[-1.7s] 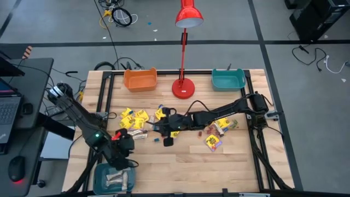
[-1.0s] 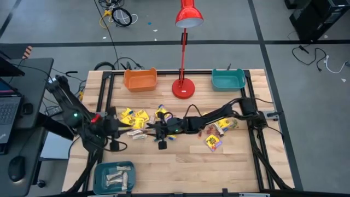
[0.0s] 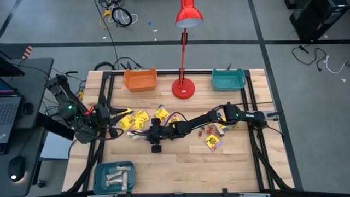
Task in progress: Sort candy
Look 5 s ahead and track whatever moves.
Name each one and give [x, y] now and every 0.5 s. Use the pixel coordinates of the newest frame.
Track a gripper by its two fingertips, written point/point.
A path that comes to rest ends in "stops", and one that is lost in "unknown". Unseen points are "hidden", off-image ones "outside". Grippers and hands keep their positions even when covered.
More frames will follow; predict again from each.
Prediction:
white wrapped candy bar: [140, 136] [140, 136] [140, 136] [141, 136] [142, 134] [144, 131] [144, 133] [144, 134] [145, 140] [129, 159] hidden
robot's left gripper: [128, 110]/[129, 113] [128, 110]/[129, 113] [129, 111]/[130, 114] [132, 121]/[133, 124] [134, 131]/[134, 135] [139, 131]/[139, 137] [140, 130]/[141, 136] [141, 133]/[141, 136] [140, 139]/[140, 139] [127, 161]/[127, 161] [106, 176]/[106, 176]
robot's right gripper: [145, 140]/[145, 134] [145, 139]/[145, 134] [145, 139]/[145, 136] [146, 136]/[146, 136] [153, 130]/[153, 130] [151, 134]/[151, 134] [151, 136]/[151, 136] [151, 135]/[151, 135] [152, 137]/[152, 136] [156, 139]/[155, 137] [155, 138]/[155, 136]

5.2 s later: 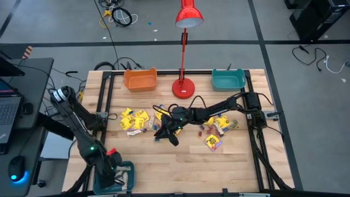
robot's left gripper: [105, 175]/[105, 175] [104, 167]/[104, 167] [105, 166]/[106, 167] [103, 167]/[105, 170] [104, 176]/[105, 179] [119, 165]/[119, 168] [127, 129]/[128, 132] [132, 123]/[134, 126] stops
robot's right gripper: [155, 138]/[154, 136] [154, 137]/[154, 135] [154, 137]/[154, 135] [154, 137]/[154, 135] [154, 137]/[154, 135] [152, 130]/[152, 128] [154, 122]/[153, 120] [151, 123]/[151, 119] [149, 121]/[150, 118] [151, 120]/[152, 116] [152, 120]/[153, 117]

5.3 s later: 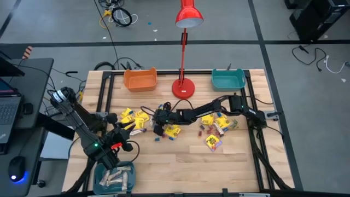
robot's left gripper: [134, 121]/[135, 124] [135, 124]/[136, 126] [135, 129]/[136, 132] [136, 128]/[137, 131] [136, 128]/[137, 131] [136, 128]/[138, 131] [137, 129]/[138, 132] stops
robot's right gripper: [153, 119]/[153, 118] [148, 123]/[148, 123] [150, 118]/[150, 117] [151, 121]/[151, 115] [152, 123]/[152, 117] [153, 121]/[153, 120] [150, 121]/[150, 121] stops

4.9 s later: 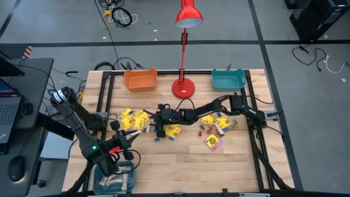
white wrapped candy bar: [149, 126] [149, 126] [148, 126] [148, 126] [147, 121] [148, 118] [150, 119] [152, 121] stops
robot's left gripper: [138, 131]/[139, 134] [138, 131]/[139, 134] [138, 131]/[139, 134] [138, 131]/[139, 134] [138, 131]/[140, 134] [139, 131]/[140, 134] [139, 125]/[142, 130] [137, 123]/[140, 128] stops
robot's right gripper: [148, 124]/[149, 119] [150, 124]/[151, 119] [150, 124]/[151, 120] [150, 123]/[150, 123] [149, 119]/[149, 119] [150, 112]/[150, 112] [153, 111]/[153, 111] [153, 117]/[153, 117] [160, 121]/[160, 120] [159, 122]/[161, 117] [161, 123]/[163, 119]

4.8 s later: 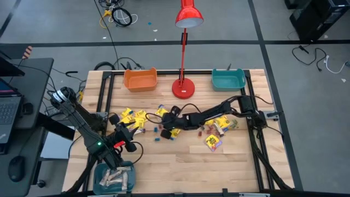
white wrapped candy bar: [152, 123] [152, 123] [152, 123] [152, 123] [153, 123] [153, 123] [155, 125] [157, 126] [160, 128] [172, 139] [174, 139]
robot's left gripper: [136, 122]/[139, 126] [136, 122]/[139, 126] [136, 122]/[139, 126] [136, 122]/[139, 127] [136, 122]/[139, 127] [136, 122]/[139, 127] [136, 122]/[139, 127] [140, 127]/[143, 132] [151, 141]/[152, 147] [164, 143]/[163, 148] [169, 136]/[168, 142]
robot's right gripper: [161, 122]/[163, 118] [160, 124]/[162, 120] [160, 124]/[162, 120] [160, 124]/[161, 120] [160, 125]/[161, 121] [159, 124]/[160, 122] [157, 122]/[158, 120] [158, 126]/[158, 126] [164, 132]/[164, 132] [181, 146]/[181, 146] [180, 141]/[180, 141]

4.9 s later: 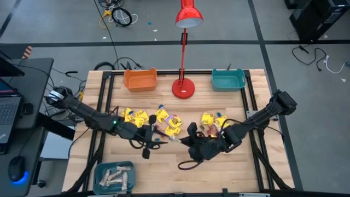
white wrapped candy bar: [174, 139] [173, 138] [172, 137] [172, 136] [171, 133] [149, 143] [131, 162] [120, 171] [115, 175] [113, 175] hidden
robot's left gripper: [169, 137]/[167, 143] [169, 130]/[169, 136] [170, 132]/[170, 138] [170, 133]/[170, 136] [167, 130]/[167, 130] [151, 144]/[151, 144] [128, 169]/[128, 169] [114, 170]/[114, 170] [109, 171]/[109, 171] [112, 168]/[112, 168] [114, 167]/[114, 167]
robot's right gripper: [181, 141]/[181, 141] [179, 140]/[179, 140] [178, 138]/[178, 138] [178, 138]/[178, 138] [179, 136]/[178, 133] [185, 126]/[185, 123] [182, 118]/[182, 115] [178, 117]/[178, 115] [176, 116]/[176, 114] [176, 117]/[175, 114] [175, 119]/[175, 116]

